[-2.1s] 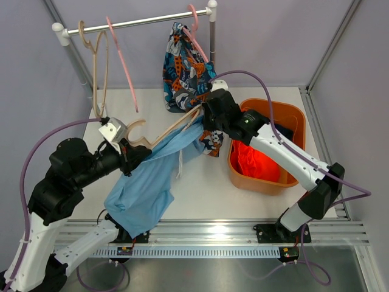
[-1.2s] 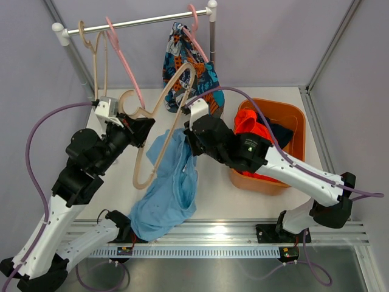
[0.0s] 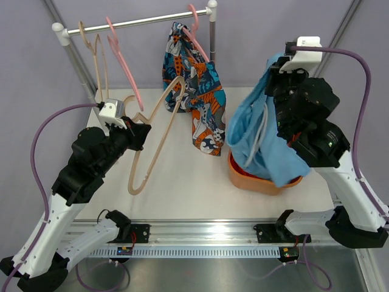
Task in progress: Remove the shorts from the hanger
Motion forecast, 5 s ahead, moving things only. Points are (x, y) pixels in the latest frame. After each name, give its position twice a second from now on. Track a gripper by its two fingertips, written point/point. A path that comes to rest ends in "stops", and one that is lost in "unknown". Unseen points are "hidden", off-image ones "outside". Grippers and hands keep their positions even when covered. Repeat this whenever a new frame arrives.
light blue shorts: (270, 131) (263, 146) (261, 157) (264, 158) stops
beige hanger: (155, 132) (157, 135) (160, 123) (161, 95) (155, 71) (148, 58) (147, 55) (145, 59) (144, 62) stops
robot's left gripper: (149, 125)/(150, 126) (154, 127)/(154, 127) (158, 111)/(159, 111) (161, 79)/(162, 79) (150, 60)/(151, 60) (142, 44)/(143, 44) (142, 43)/(143, 43) (142, 44)/(145, 44) (135, 48)/(148, 47) (150, 36)/(169, 36) (195, 42)/(213, 44)
robot's right gripper: (277, 62)/(277, 62) (285, 106)/(285, 106) (270, 135)/(289, 142) (260, 128)/(281, 132) (256, 127)/(277, 130) (253, 127)/(274, 130) (253, 127)/(274, 130) (251, 128)/(272, 130) (251, 128)/(272, 130) (250, 129)/(271, 131) (254, 133)/(275, 135)

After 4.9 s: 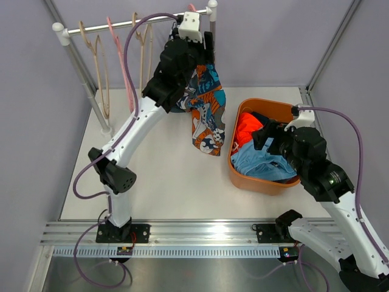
colourful patterned shorts: (194, 89) (194, 89) (192, 91) (189, 98) (187, 97) (179, 109) (165, 137) (163, 151) (162, 155) (160, 155) (154, 149)
pink hanger: (194, 47) (194, 47) (192, 48) (187, 49) (184, 50) (181, 60) (176, 96) (177, 116) (179, 120) (178, 120) (172, 115)
robot's left gripper: (193, 40)/(211, 42) (190, 42)/(209, 41) (193, 42)/(198, 42) (185, 41)/(186, 41) (180, 31)/(181, 31) (183, 49)/(183, 49) (180, 81)/(180, 81) (182, 104)/(182, 105) (185, 109)/(185, 109) (186, 109)/(186, 109) (187, 102)/(187, 102)
robot's right gripper: (254, 133)/(274, 135) (256, 135)/(277, 137) (256, 135)/(277, 137) (255, 136)/(277, 138) (255, 136)/(276, 138) (253, 135)/(274, 137) (240, 131)/(260, 131) (222, 119)/(240, 113) (201, 121)/(220, 108) (197, 112)/(216, 99) (201, 118)/(201, 118)

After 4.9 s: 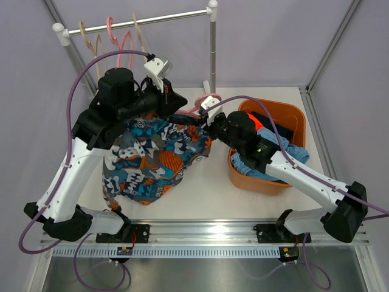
colourful patterned shorts: (153, 154) (160, 121) (163, 122) (166, 139) (168, 145) (170, 148) (169, 151) (170, 151) (173, 150) (178, 149) (183, 149)
pink hanger: (171, 118) (176, 97) (179, 101) (181, 120) (181, 124) (181, 125) (180, 127) (181, 126) (183, 125) (185, 122) (187, 120)
robot's left gripper: (187, 101)/(187, 101) (189, 107)/(189, 107) (179, 89)/(191, 104) (169, 74)/(187, 102) (187, 92)/(196, 119) (189, 111)/(192, 130) (191, 122)/(191, 123) (193, 118)/(193, 124) (193, 117)/(195, 127) (194, 113)/(196, 126) (188, 105)/(192, 120)
robot's right gripper: (201, 118)/(201, 118) (205, 113)/(205, 113) (210, 118)/(210, 118) (210, 129)/(210, 129) (210, 135)/(210, 135) (212, 132)/(212, 132) (214, 128)/(214, 128) (216, 127)/(216, 127) (217, 124)/(217, 124) (219, 123)/(219, 123) (221, 122)/(221, 122)

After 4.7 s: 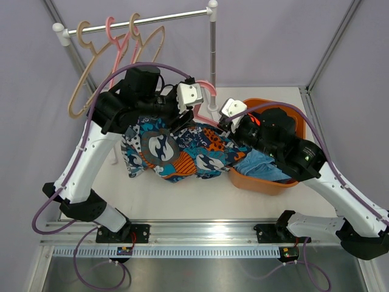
colourful patterned shorts: (180, 148) (185, 149) (186, 152) (180, 147) (178, 143) stops
pink hanger: (186, 120) (189, 119) (188, 122) (182, 116) (179, 111) (179, 109) stops
robot's left gripper: (192, 109)/(196, 124) (187, 103)/(191, 118) (197, 122)/(198, 122) (191, 113)/(191, 113) (185, 103)/(186, 104) (184, 105)/(185, 105) (184, 103)/(185, 104) (184, 103)/(185, 104) (184, 103)/(185, 103) (184, 104)/(185, 105) (180, 105)/(180, 106)
robot's right gripper: (220, 123)/(220, 123) (223, 122)/(223, 122) (226, 118)/(226, 118) (218, 107)/(231, 96) (217, 88)/(240, 79) (217, 92)/(231, 88) (214, 94)/(227, 91) (212, 91)/(223, 89) (221, 87)/(221, 87) (242, 78)/(242, 78) (246, 77)/(246, 77)

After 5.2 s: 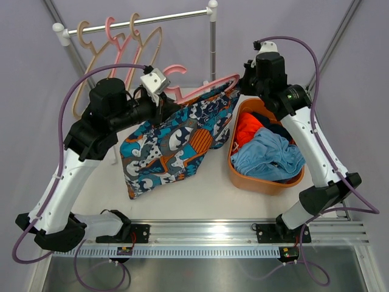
colourful patterned shorts: (176, 141) (165, 157) (201, 147) (252, 138) (275, 132) (267, 141) (261, 147) (258, 148) stops
pink hanger: (181, 108) (174, 90) (167, 76) (165, 80) (164, 85) (163, 87) (165, 88) (164, 88) (161, 83) (163, 65) (165, 52)
robot's left gripper: (179, 105)/(180, 105) (170, 87)/(171, 88) (161, 74)/(162, 74) (158, 78)/(159, 79) (158, 81)/(159, 81) (158, 79)/(159, 80) (163, 81)/(164, 81) (163, 76)/(164, 76) (158, 72)/(159, 72) (159, 57)/(159, 57) (163, 45)/(163, 45)
robot's right gripper: (242, 83)/(242, 83) (209, 113)/(209, 113) (231, 82)/(231, 82) outside (267, 59)/(267, 59) (270, 114)/(270, 114) (254, 156)/(254, 156) (247, 153)/(253, 156) (254, 135)/(272, 141) (263, 126)/(284, 131) (261, 128)/(282, 131)

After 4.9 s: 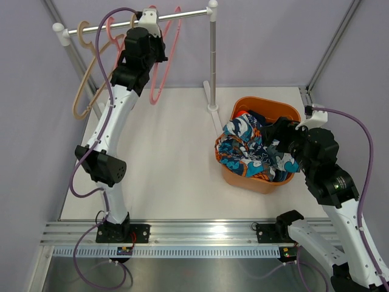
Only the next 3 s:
pink hanger: (164, 52) (168, 47) (172, 49) (172, 51) (171, 52) (168, 57) (169, 59)
robot's left gripper: (163, 45)/(163, 45) (166, 40)/(166, 40) (170, 42)/(171, 42) (171, 45)/(173, 45) (170, 48)/(175, 48) (161, 42)/(175, 44) (164, 72)/(182, 79)

